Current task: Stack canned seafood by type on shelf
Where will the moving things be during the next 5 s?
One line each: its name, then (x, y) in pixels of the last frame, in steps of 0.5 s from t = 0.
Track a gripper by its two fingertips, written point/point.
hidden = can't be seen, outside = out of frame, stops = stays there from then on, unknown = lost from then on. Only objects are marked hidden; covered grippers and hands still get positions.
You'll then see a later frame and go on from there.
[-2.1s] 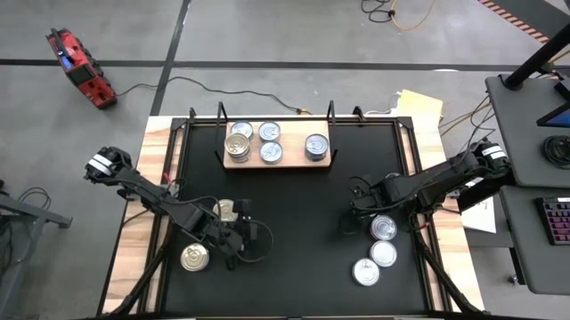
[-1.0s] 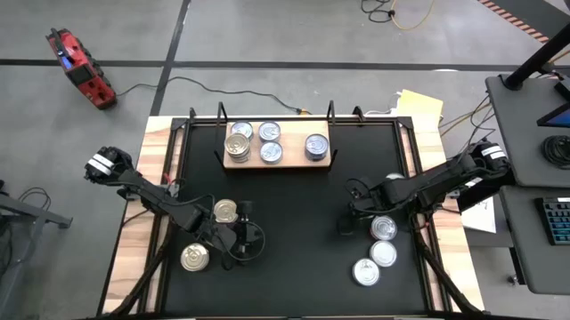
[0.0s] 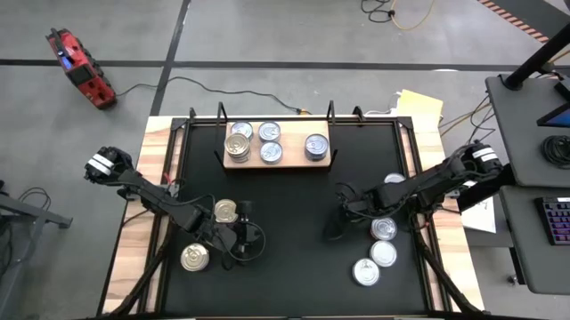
silver can with pale green label: hidden hidden hidden (337, 212) (337, 212) (328, 221) (322, 227) (322, 229) (327, 229) stops
left gripper: (242, 233)/(242, 236) (247, 233)/(247, 237) (262, 233)/(262, 236) (277, 229)/(277, 231) (282, 222)/(282, 225) (284, 222)/(284, 224) (289, 225)/(289, 228) (298, 229)/(298, 232) (306, 232)/(306, 235) (314, 233)/(314, 236) (319, 231)/(319, 234)
right gripper: (356, 198)/(357, 221) (345, 200)/(348, 223) (338, 201)/(338, 224) (337, 201)/(333, 224) (339, 201)/(333, 224) (331, 209)/(326, 233) (326, 216)/(321, 239) (328, 217)/(321, 240) (335, 219)/(325, 242) (337, 220)/(330, 243) (337, 221)/(332, 243)

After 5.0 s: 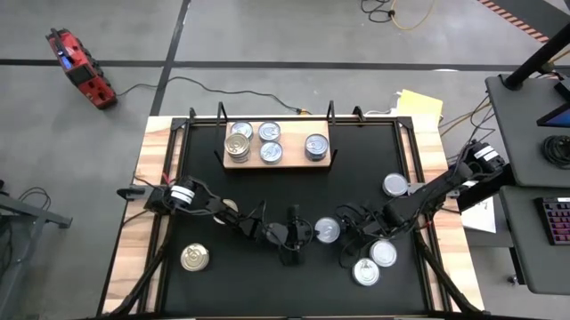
silver can with pale green label: (327, 229) (326, 230) (325, 231) (323, 234) (324, 231) (325, 230) (325, 229) (325, 229) hidden (311, 211) (292, 181)
left gripper: (319, 231)/(319, 234) (319, 232)/(319, 235) (318, 235)/(318, 238) (316, 238)/(316, 241) (316, 238)/(316, 241) (316, 238)/(316, 241) (316, 238)/(316, 241) (316, 238)/(316, 241) (307, 235)/(307, 237) (284, 226)/(284, 228) (260, 208)/(260, 210)
right gripper: (337, 221)/(332, 243) (337, 221)/(332, 243) (337, 221)/(332, 243) (335, 221)/(331, 243) (330, 218)/(328, 245) (328, 216)/(324, 245) (327, 215)/(321, 245) (327, 217)/(319, 242) (323, 214)/(315, 235) (313, 202)/(306, 220) (293, 173)/(288, 190)

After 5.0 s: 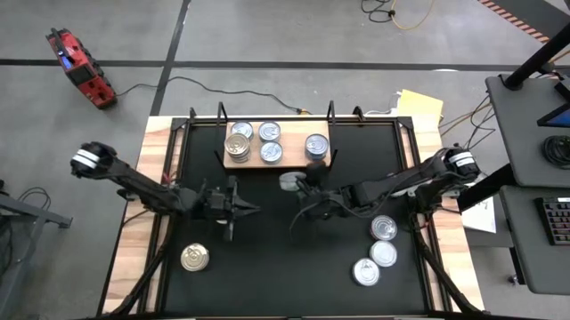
silver can with pale green label: (292, 181) (293, 169) (292, 164) (293, 161) (293, 160) (293, 160) (293, 159) (293, 158) stops
left gripper: (260, 208)/(260, 210) (248, 195)/(248, 197) stops
right gripper: (293, 173)/(288, 190) (293, 163)/(288, 178) (292, 158)/(288, 174) (291, 155)/(287, 171) (291, 154)/(287, 170) (291, 154)/(287, 170) (291, 153)/(287, 169) (291, 151)/(287, 168) (291, 150)/(288, 167) (292, 148)/(288, 166) (292, 145)/(288, 164)

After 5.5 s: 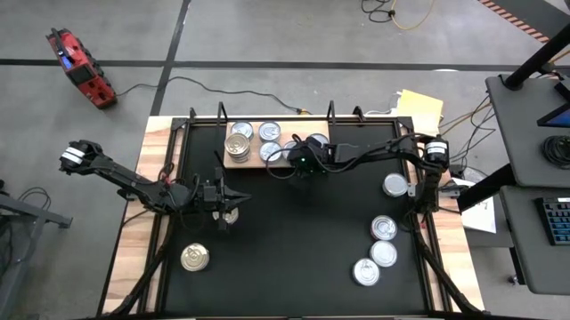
left gripper: (252, 195)/(252, 197) (252, 195)/(252, 197) (256, 202)/(256, 204) (269, 211)/(269, 213) (278, 219)/(278, 222) (282, 219)/(282, 221) (278, 215)/(278, 218) (274, 209)/(274, 212) (273, 214)/(272, 216) (273, 215)/(273, 218) (274, 202)/(274, 204)
right gripper: (293, 143)/(289, 163) (293, 145)/(289, 165) (294, 177)/(292, 196) (301, 210)/(300, 229) (312, 223)/(313, 241) (331, 216)/(334, 234) (346, 211)/(352, 228) (348, 203)/(354, 221) (348, 201)/(354, 220) (356, 206)/(361, 225) (374, 215)/(377, 236)

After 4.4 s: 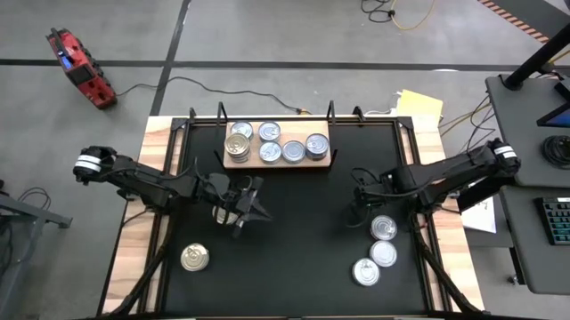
silver can with red label: (383, 228) (383, 228) (383, 228) (383, 228) (383, 228) (382, 228) (370, 228) (337, 229) (327, 231) (321, 232) (328, 229)
left gripper: (273, 218)/(272, 220) (275, 204)/(275, 207) (271, 195)/(271, 198) (271, 196)/(271, 199) (272, 196)/(272, 199) (272, 196)/(272, 199) (272, 196)/(272, 199) (273, 199)/(273, 202) (282, 211)/(282, 214) (293, 224)/(293, 227) (305, 226)/(305, 228)
right gripper: (351, 204)/(356, 222) (372, 215)/(377, 235) (377, 216)/(379, 237) (376, 217)/(379, 238) (377, 217)/(379, 239) (378, 216)/(378, 239) (367, 217)/(367, 240) (337, 217)/(337, 240) (331, 220)/(330, 243) (328, 221)/(325, 244) (337, 220)/(335, 242)

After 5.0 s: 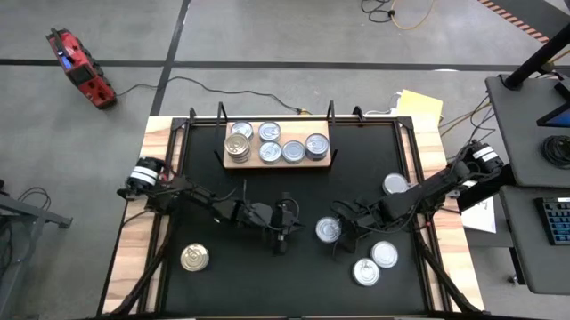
silver can with red label: (328, 229) (328, 229) (325, 231) (322, 232) (320, 233) (319, 232) (319, 232) (318, 231) (314, 228) (314, 225) (302, 187)
left gripper: (305, 226)/(305, 228) (311, 228)/(311, 231) (311, 230)/(311, 233) (312, 232)/(312, 235) (313, 234)/(313, 236) (313, 236)/(313, 239) (313, 238)/(313, 241) (313, 240)/(313, 243) (313, 240)/(313, 243) (310, 242)/(310, 244) (290, 230)/(290, 233)
right gripper: (337, 220)/(335, 242) (338, 220)/(336, 242) (336, 220)/(335, 243) (335, 221)/(333, 244) (334, 222)/(332, 244) (329, 221)/(327, 244) (324, 220)/(321, 243) (319, 220)/(315, 243) (316, 219)/(313, 238) (316, 217)/(313, 236) (303, 179)/(299, 197)

